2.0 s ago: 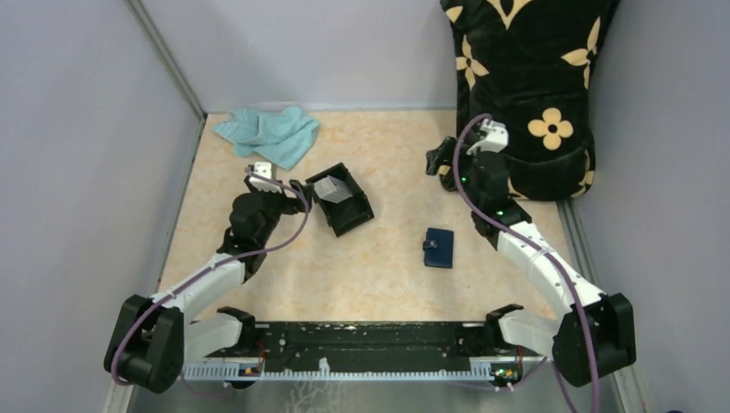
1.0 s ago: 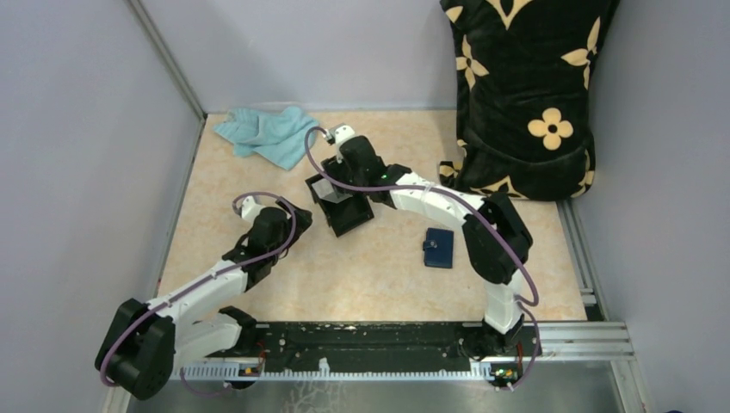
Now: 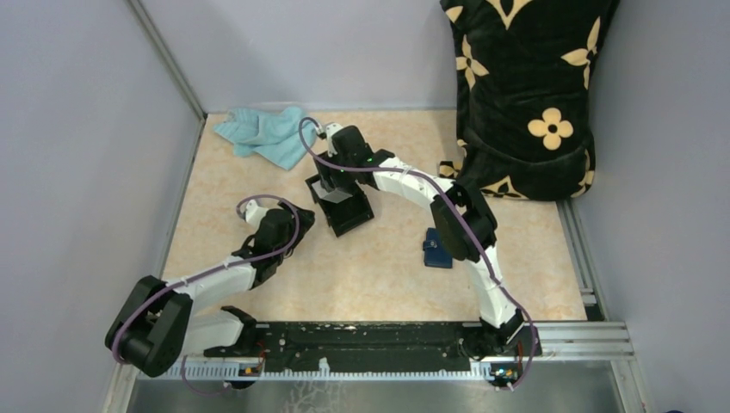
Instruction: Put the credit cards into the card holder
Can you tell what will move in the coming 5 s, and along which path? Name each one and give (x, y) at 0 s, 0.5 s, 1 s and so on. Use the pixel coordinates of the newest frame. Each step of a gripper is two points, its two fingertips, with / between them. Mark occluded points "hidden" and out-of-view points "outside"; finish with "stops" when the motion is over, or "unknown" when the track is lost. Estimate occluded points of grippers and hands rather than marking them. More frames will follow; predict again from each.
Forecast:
silver credit card: (332, 187) (331, 188) (330, 188) (331, 187) (334, 183) (366, 190) (384, 216) (386, 227) (378, 235) (383, 232) (386, 228)
robot's left gripper: (294, 232)/(310, 212) (295, 231)/(311, 211) (295, 231)/(313, 212) (297, 230)/(314, 211) (292, 223)/(311, 205) (306, 197)/(325, 190) (355, 215)/(363, 197) (367, 232)/(371, 210) (372, 235)/(378, 213) (382, 234)/(384, 228) (386, 231)/(386, 231)
robot's right gripper: (321, 186)/(337, 177) (322, 187)/(331, 183) (322, 187)/(326, 185) (322, 182)/(324, 181) (331, 176)/(331, 175) (360, 171)/(361, 170) (386, 213)/(386, 213) (393, 227)/(393, 226) (376, 242)/(377, 242) (377, 242)/(377, 241) (378, 248)/(392, 234)

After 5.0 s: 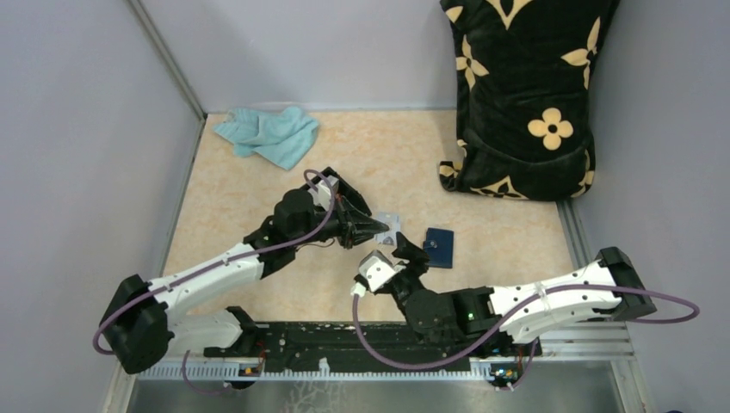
silver credit card: (387, 228) (394, 229) (416, 235) (441, 247) (436, 246) (430, 245) (419, 242) (412, 241) (409, 240) stops
robot's left gripper: (387, 227)/(387, 227) (395, 231)/(395, 231) (422, 227)/(422, 227) (446, 246)/(446, 246) (436, 239)/(436, 239) (429, 237)/(429, 237) (420, 235)/(420, 235) (408, 236)/(408, 236) (405, 233)/(405, 233) (405, 237)/(405, 237) (403, 239)/(403, 239)
robot's right gripper: (378, 248)/(396, 232) (410, 230)/(437, 227) (461, 230)/(470, 235) (466, 225)/(473, 230) (469, 225)/(475, 230) (463, 226)/(469, 230) (456, 228)/(461, 232) (451, 232)/(456, 235) (447, 234)/(452, 237) stops

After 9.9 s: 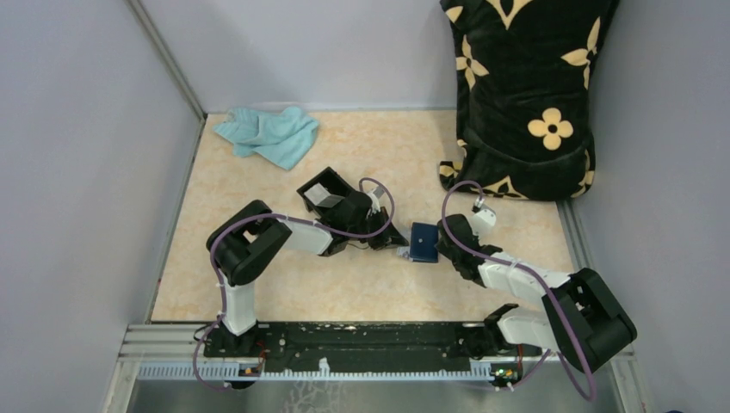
silver credit card: (404, 244) (406, 243) (407, 244) (407, 243) (411, 243) (415, 242) (422, 241) (429, 241) (433, 242) (438, 243) (441, 244)
navy blue card holder: (424, 243) (424, 242) (422, 243) (412, 243) (415, 244) (419, 245) (423, 245) (431, 247) (434, 248) (440, 251) (445, 253)
robot's left gripper: (408, 243)/(408, 243) (410, 241)/(410, 241) (411, 243)/(411, 243) (411, 241)/(411, 241) (414, 240)/(414, 240) (417, 243)/(417, 243) (426, 240)/(426, 240) (431, 244)/(431, 244) (432, 244)/(432, 244) (437, 244)/(437, 244) (440, 246)/(440, 246)
robot's right gripper: (442, 239)/(446, 242) (442, 239)/(446, 242) (436, 240)/(440, 242) (427, 241)/(430, 243) (425, 244)/(428, 246) (436, 250)/(441, 253) (439, 250)/(444, 253) (448, 251)/(455, 256) (449, 242)/(463, 252) (447, 233)/(463, 243) (445, 235)/(462, 245)

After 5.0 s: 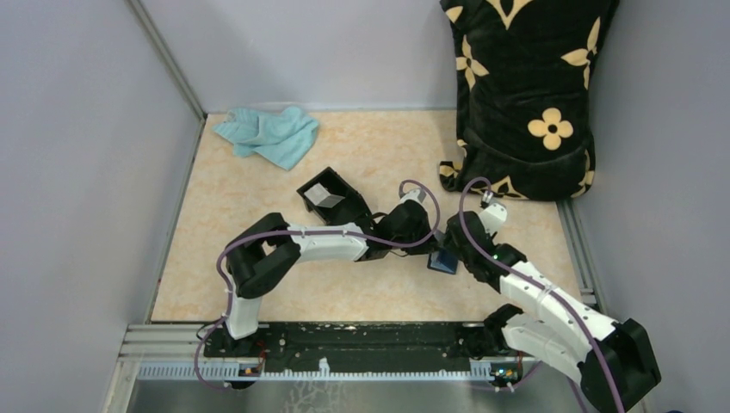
silver credit card: (441, 244) (441, 244) (441, 245) (441, 247) (432, 247) (423, 248) (412, 249) (402, 250) (398, 251) (395, 252) (392, 252)
navy blue card holder: (445, 253) (445, 253) (449, 256) (458, 261) (446, 257) (435, 254) (422, 251) (410, 249) (409, 252) stops
robot's left gripper: (440, 246)/(440, 246) (441, 247)/(441, 247) (442, 247)/(442, 247) (447, 247)/(447, 247) (444, 247)/(444, 247) (406, 235)/(406, 235) (399, 232)/(399, 232) (398, 250)/(398, 250) (392, 251)/(392, 251) stops
robot's right gripper: (445, 235)/(462, 245) (444, 236)/(461, 245) (447, 239)/(462, 247) (459, 248)/(461, 248) (462, 247)/(463, 247) (436, 235)/(436, 235) (417, 233)/(417, 233) (419, 231)/(419, 231) (424, 240)/(425, 240) stops

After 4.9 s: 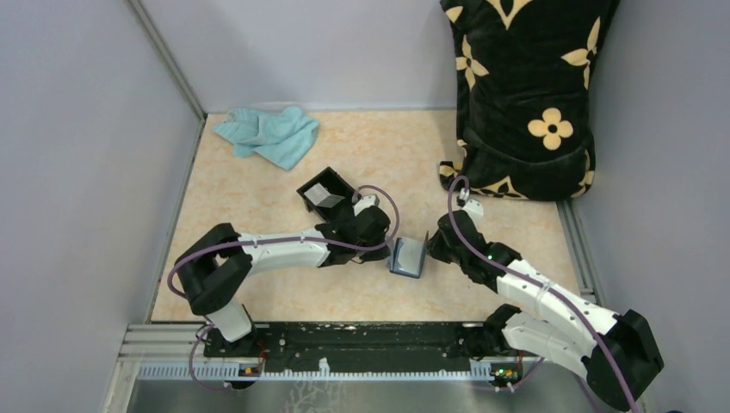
silver credit card: (392, 252) (392, 252) (390, 251) (388, 251) (390, 253) (392, 254) (396, 254) (400, 254) (406, 255) (416, 259) (421, 261)
navy blue card holder: (409, 257) (409, 257) (409, 257) (409, 257) (409, 257) (410, 257) (411, 257) (412, 258) (414, 258) (419, 259) (424, 260)
robot's left gripper: (388, 250)/(388, 250) (390, 250)/(390, 250) (389, 250)/(389, 250) (389, 248)/(389, 248) (388, 253)/(388, 253) (391, 253)/(391, 253) (393, 254)/(393, 254) (399, 252)/(399, 252) (407, 256)/(407, 256) (420, 258)/(420, 258) (427, 260)/(427, 260)
robot's right gripper: (428, 243)/(428, 243) (428, 243)/(428, 243) (427, 243)/(427, 243) (426, 243)/(426, 243) (426, 244)/(427, 244) (426, 244)/(427, 244) (426, 244)/(426, 244) (427, 245)/(427, 245) (429, 248)/(429, 248) (432, 250)/(433, 250) (433, 257)/(445, 261)

